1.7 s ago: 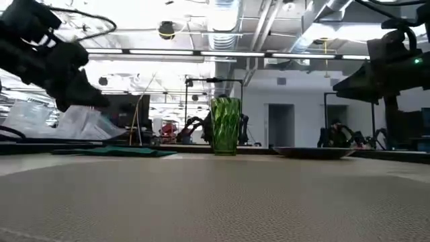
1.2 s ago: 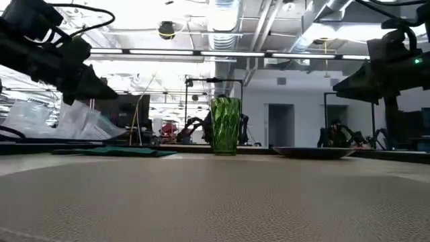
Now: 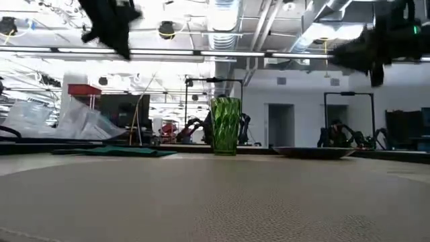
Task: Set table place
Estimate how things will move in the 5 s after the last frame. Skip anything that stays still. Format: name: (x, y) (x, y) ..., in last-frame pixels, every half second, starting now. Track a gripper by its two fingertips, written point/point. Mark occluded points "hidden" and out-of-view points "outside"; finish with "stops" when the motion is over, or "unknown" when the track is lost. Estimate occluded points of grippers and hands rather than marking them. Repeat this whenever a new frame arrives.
dark teal cloth napkin: (115, 151) (115, 151) (115, 151) (115, 151) (115, 151) (116, 151) (118, 150) (114, 146) (112, 143) (121, 142) (136, 141)
left gripper: (128, 59)/(130, 58) (117, 113)/(124, 111) (117, 127)/(128, 122) (110, 138)/(123, 134) (100, 143)/(114, 142) (104, 147)/(113, 147) (113, 144)/(117, 144) (115, 132)/(118, 132) (121, 125)/(124, 125) (138, 125)/(143, 124) (159, 127)/(164, 127)
right gripper: (331, 52)/(329, 61) (326, 24)/(332, 28) (330, 43)/(341, 42) (333, 44)/(344, 43) (332, 44)/(342, 43) (331, 43)/(342, 43) (331, 44)/(342, 43) (331, 44)/(342, 43) (333, 46)/(345, 45) (337, 50)/(349, 48) (338, 51)/(349, 49)

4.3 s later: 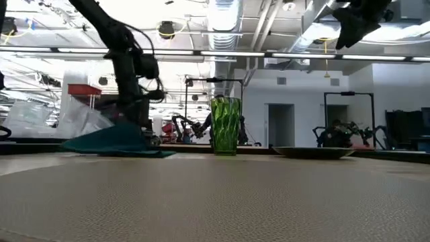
dark teal cloth napkin: (116, 142) (130, 141) (147, 141) (171, 141) (182, 142) (194, 144) (198, 145) stops
green textured drinking glass: (225, 126) (225, 126) (225, 126) (226, 126) (243, 132) (259, 137) stops
left gripper: (132, 125)/(136, 125) (149, 124)/(155, 123) (178, 134)/(182, 133) (192, 120)/(196, 120) (206, 124)/(210, 123) (220, 128)/(224, 126) (223, 131)/(227, 130) (224, 134)/(228, 133) (207, 137)/(212, 136) stops
right gripper: (337, 49)/(348, 48) (338, 50)/(349, 48) (339, 52)/(349, 50) (339, 52)/(349, 50) (338, 52)/(347, 51) (337, 52)/(346, 52) (337, 52)/(346, 52) (337, 52)/(346, 53) (338, 54)/(347, 55) stops

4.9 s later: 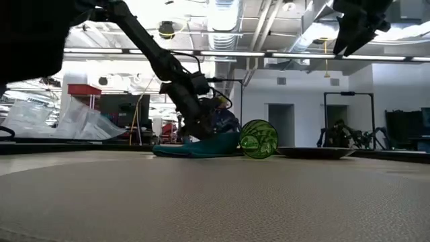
dark teal cloth napkin: (200, 147) (200, 147) (198, 146) (191, 144) (185, 143) (161, 125) (123, 101) (130, 101) (47, 63) (13, 22) (17, 4)
green textured drinking glass: (259, 139) (259, 139) (260, 139) (264, 139) (269, 139) stops
left gripper: (207, 140)/(211, 138) (206, 140)/(210, 139) (204, 140)/(209, 138) (199, 135)/(203, 134) (193, 130)/(198, 129) (168, 93)/(172, 93) (142, 63)/(146, 63) (138, 50)/(141, 50) outside outside outside
right gripper: (335, 54)/(345, 56) (330, 58)/(340, 59) (326, 61)/(337, 62) (326, 61)/(337, 62) (326, 61)/(337, 62) (326, 61)/(337, 62) (326, 61)/(337, 62) (326, 61)/(337, 62) (323, 55)/(334, 58) (316, 44)/(326, 51) (312, 39)/(321, 48)

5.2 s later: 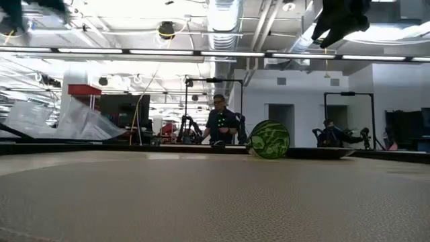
dark teal cloth napkin: (20, 3) hidden (13, 45) (17, 92) (22, 120) (17, 134) (16, 146) (27, 153) (27, 153) (29, 153) (36, 154)
left gripper: outside outside outside outside outside outside (10, 116)/(17, 115) (40, 108)/(51, 105) (57, 133)/(61, 131) (75, 156)/(80, 155) (90, 154)/(95, 153)
right gripper: (312, 39)/(321, 48) (312, 39)/(321, 48) (308, 35)/(318, 45) (300, 29)/(311, 41) (296, 31)/(307, 43) (291, 38)/(302, 48) (286, 42)/(297, 52) (283, 40)/(294, 51) (284, 41)/(294, 51) (287, 44)/(296, 52) (290, 48)/(299, 55)

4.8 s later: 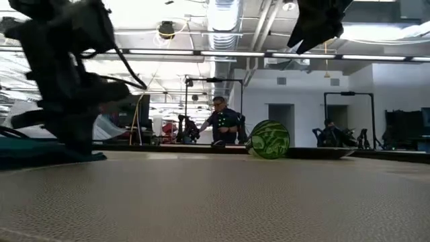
left gripper: (85, 157)/(89, 155) (99, 151)/(103, 149) (75, 112)/(80, 110) (41, 144)/(51, 142) (11, 151)/(21, 149) (2, 124)/(5, 121) outside outside outside outside outside
right gripper: (288, 47)/(298, 54) (292, 50)/(301, 57) (292, 50)/(301, 57) (292, 50)/(300, 57) (292, 50)/(300, 57) (292, 50)/(301, 57) (290, 48)/(298, 55) (273, 37)/(281, 49) (264, 14)/(269, 27) (265, 1)/(268, 8) (265, 0)/(267, 3)

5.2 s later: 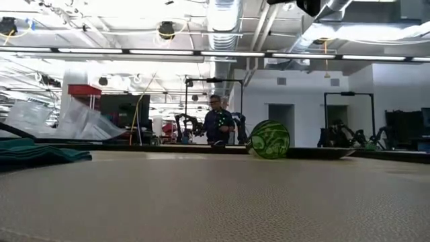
right gripper: (265, 0)/(267, 2) (263, 0)/(265, 6) (261, 1)/(263, 10) (261, 1)/(263, 11) (261, 2)/(263, 11) (258, 1)/(260, 9) outside outside outside outside outside

